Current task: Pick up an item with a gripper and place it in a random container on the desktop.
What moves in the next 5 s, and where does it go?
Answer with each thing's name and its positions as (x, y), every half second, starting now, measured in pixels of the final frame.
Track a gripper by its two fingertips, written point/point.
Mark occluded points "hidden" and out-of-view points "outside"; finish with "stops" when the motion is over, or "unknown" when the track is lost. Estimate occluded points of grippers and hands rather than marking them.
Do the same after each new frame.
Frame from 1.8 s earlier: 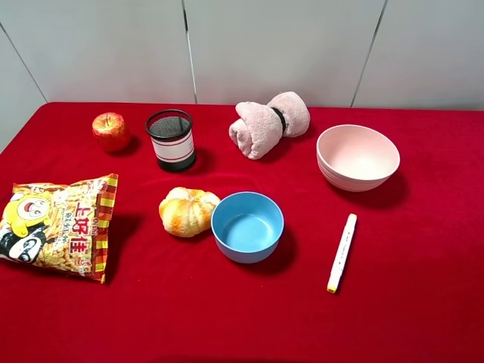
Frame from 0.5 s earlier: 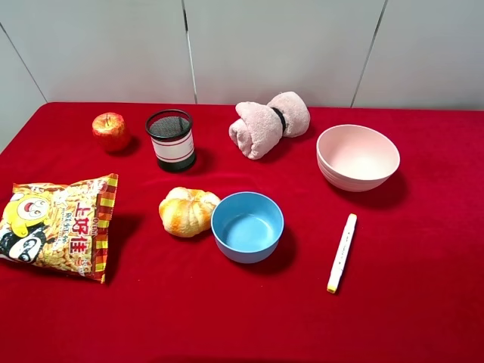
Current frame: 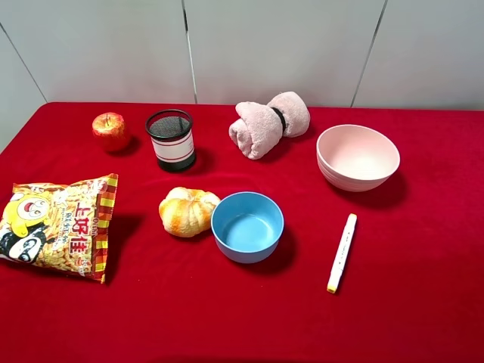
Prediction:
golden croissant bread: (189, 212) (189, 212) (189, 212) (189, 212) (189, 212) (189, 212) (189, 212) (189, 212) (190, 213) (189, 210) (182, 197)
black robot gripper: outside outside outside outside (134, 232)/(134, 179) (157, 235)/(167, 186) (172, 238)/(189, 193) (175, 240)/(192, 198) (180, 233)/(189, 204) (180, 228)/(188, 203) (171, 216)/(181, 189)

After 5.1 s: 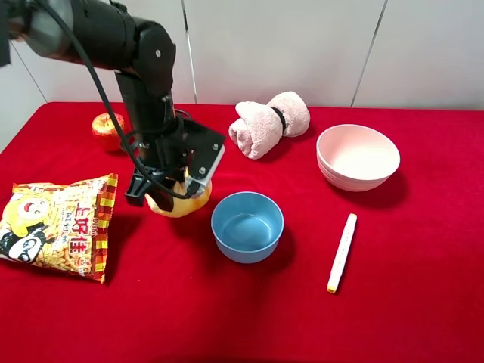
golden croissant bread: (179, 192) (201, 188) (225, 193) (245, 212) (251, 222) stops
black robot gripper: (168, 211)/(178, 184) (190, 208)/(199, 179) (215, 213)/(224, 183) (237, 232)/(248, 200) (246, 243)/(256, 209) (244, 245)/(257, 206) (241, 251)/(258, 202) (236, 258)/(260, 198) (215, 256)/(241, 189) (211, 230)/(223, 158) (138, 181)/(134, 113)

